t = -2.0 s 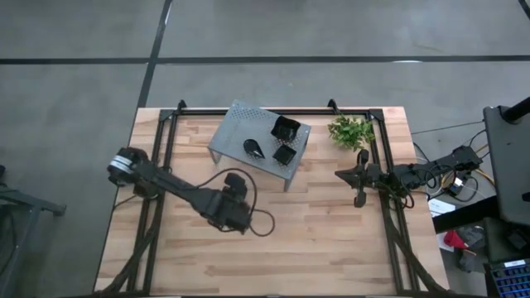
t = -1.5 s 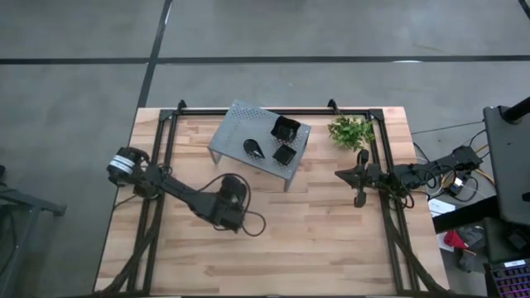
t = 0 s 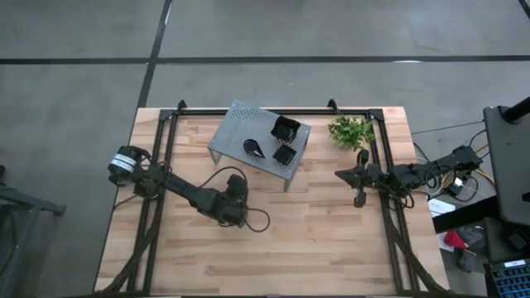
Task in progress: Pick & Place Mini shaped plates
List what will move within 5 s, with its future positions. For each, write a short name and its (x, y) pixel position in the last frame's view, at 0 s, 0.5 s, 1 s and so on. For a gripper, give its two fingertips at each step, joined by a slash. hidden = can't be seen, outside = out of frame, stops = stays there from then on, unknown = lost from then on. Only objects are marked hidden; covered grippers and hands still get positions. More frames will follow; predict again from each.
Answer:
black teardrop mini plate: hidden hidden (240, 194) (240, 194) (241, 193) (242, 192) (245, 194) (247, 178) hidden hidden hidden
robot's left gripper: (241, 193)/(240, 196) (244, 195)/(242, 198) (241, 195)/(239, 198) (243, 194)/(242, 197) (243, 193)/(242, 196) (244, 194)/(243, 195) (247, 200)/(247, 200) (246, 182)/(246, 182) (247, 150)/(247, 150) (250, 146)/(250, 146) (252, 149)/(252, 149)

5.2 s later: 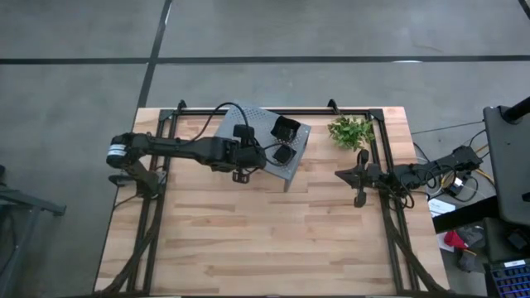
robot's left gripper: (252, 149)/(252, 149) (251, 149)/(251, 150) (248, 145)/(248, 150) (250, 171)/(250, 171) (231, 192)/(231, 192) (211, 188)/(211, 188) (204, 186)/(204, 186) stops

